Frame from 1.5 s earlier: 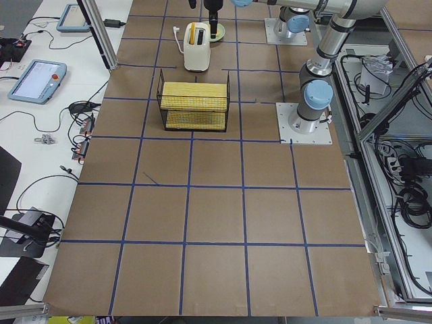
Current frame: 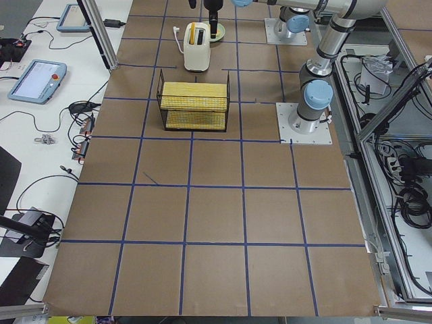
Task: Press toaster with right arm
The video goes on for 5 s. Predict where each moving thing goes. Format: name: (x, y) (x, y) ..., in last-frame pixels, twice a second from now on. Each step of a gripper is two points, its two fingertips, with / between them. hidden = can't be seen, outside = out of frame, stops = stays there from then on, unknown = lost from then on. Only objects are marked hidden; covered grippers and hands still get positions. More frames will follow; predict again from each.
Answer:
left gripper: (192, 8)/(194, 8) (192, 8)/(194, 8) (193, 9)/(195, 9) (195, 10)/(197, 10) (198, 12)/(200, 12) (198, 16)/(200, 16) (198, 20)/(200, 20) (198, 23)/(200, 23) (198, 25)/(200, 25) (197, 27)/(199, 27) (197, 29)/(199, 29)

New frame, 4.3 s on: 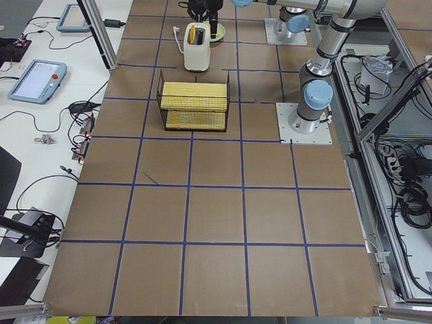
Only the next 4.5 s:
left gripper: (198, 26)/(200, 26) (197, 28)/(199, 28) (196, 30)/(198, 30) (196, 31)/(198, 31) (195, 27)/(197, 27) (192, 17)/(194, 17) (192, 13)/(194, 13) (192, 9)/(194, 9) stops

